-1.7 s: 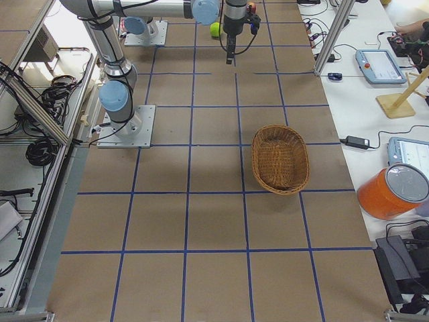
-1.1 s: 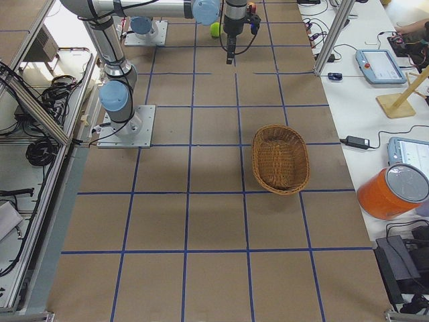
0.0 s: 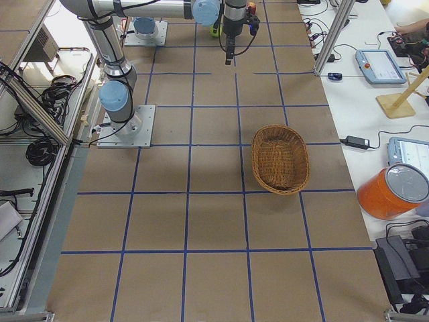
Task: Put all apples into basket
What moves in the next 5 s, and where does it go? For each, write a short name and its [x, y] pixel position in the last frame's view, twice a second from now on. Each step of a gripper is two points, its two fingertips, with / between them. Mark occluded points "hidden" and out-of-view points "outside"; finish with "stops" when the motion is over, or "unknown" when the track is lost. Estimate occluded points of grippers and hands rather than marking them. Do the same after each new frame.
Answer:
green apple: [216, 30] hidden hidden hidden [235, 66] [235, 66] [235, 66] [235, 66] [235, 66] [234, 66] [248, 79]
robot's left gripper: [217, 25]/[215, 32] [219, 27]/[220, 33] [228, 35]/[233, 41] [230, 58]/[239, 62] [231, 61]/[243, 65] [238, 32]/[246, 39] outside/[240, 7] outside outside/[218, 3] [216, 6]/[212, 13] [218, 7]/[216, 11]
robot's right gripper: [228, 51]/[228, 64] [227, 53]/[227, 66] [228, 54]/[227, 67] [229, 58]/[229, 71] [230, 64]/[229, 77] [234, 61]/[235, 74] [236, 53]/[239, 66] [232, 53]/[237, 65] [230, 57]/[235, 69] [229, 61]/[233, 72] [233, 57]/[237, 68]

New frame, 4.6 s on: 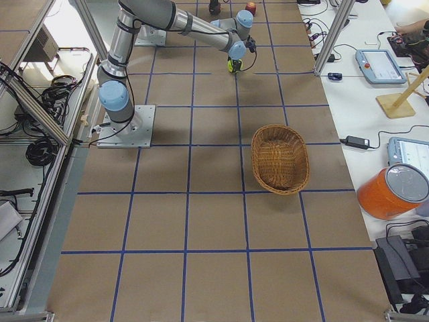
green apple: [234, 66] [252, 84] [271, 101] [281, 121] [283, 143] [284, 165] [284, 179] stops
dark purple apple: [214, 8] [223, 9] [232, 10] [236, 19] [235, 36] [234, 53] [234, 64] hidden hidden [234, 64] [234, 64]
robot's left gripper: [216, 7]/[212, 13] [220, 5]/[218, 10] [232, 3]/[234, 8] [233, 26]/[238, 33] [232, 58]/[239, 63] [232, 59]/[242, 64] [242, 26]/[248, 35] outside/[252, 3] outside/[256, 2] [253, 3]/[251, 9] [252, 6]/[251, 12]
robot's right gripper: [229, 61]/[233, 72] [238, 59]/[241, 70] [268, 86]/[267, 100] [277, 127]/[278, 140] [283, 161]/[285, 176] [281, 169]/[282, 184] [280, 155]/[281, 172] [267, 97]/[270, 113] [252, 58]/[257, 72] [244, 52]/[249, 64] [240, 52]/[244, 64]

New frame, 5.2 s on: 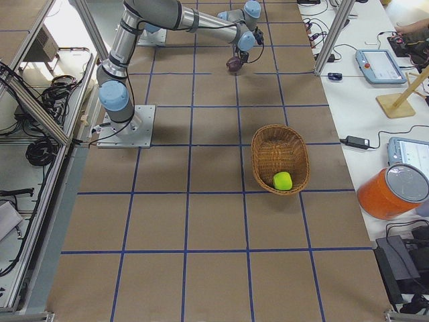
dark purple apple: [234, 64] [240, 65] [246, 65] [252, 66] [264, 105] [277, 146] [278, 157] [279, 163] stops
robot's left gripper: [253, 6]/[252, 12] [249, 5]/[250, 9] [241, 8]/[244, 13] [239, 21]/[244, 26] [235, 51]/[243, 57] [229, 59]/[237, 67] [233, 35]/[239, 44] [227, 4]/[230, 12] outside outside outside
robot's right gripper: [237, 52]/[241, 64] [230, 56]/[233, 68] [232, 58]/[234, 67] [248, 61]/[249, 71] [269, 96]/[271, 107] [275, 141]/[278, 153] [275, 156]/[277, 169] [278, 147]/[281, 164] [267, 98]/[271, 113] [252, 65]/[253, 78] [240, 58]/[241, 70]

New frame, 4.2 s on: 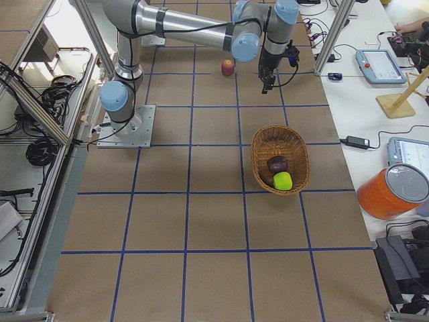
red apple: [228, 67] [228, 67] [228, 67] [228, 67] [228, 67] [234, 74] [245, 89] [256, 103] [267, 117] [278, 130] [287, 140]
robot's right gripper: [261, 79]/[264, 94] [246, 60]/[247, 73] [236, 57]/[237, 69] [232, 56]/[231, 68] [225, 62]/[224, 74] [234, 60]/[234, 69] [244, 66]/[243, 76] [258, 101]/[258, 111] [271, 128]/[272, 140] [277, 131]/[279, 144] [269, 108]/[271, 122]

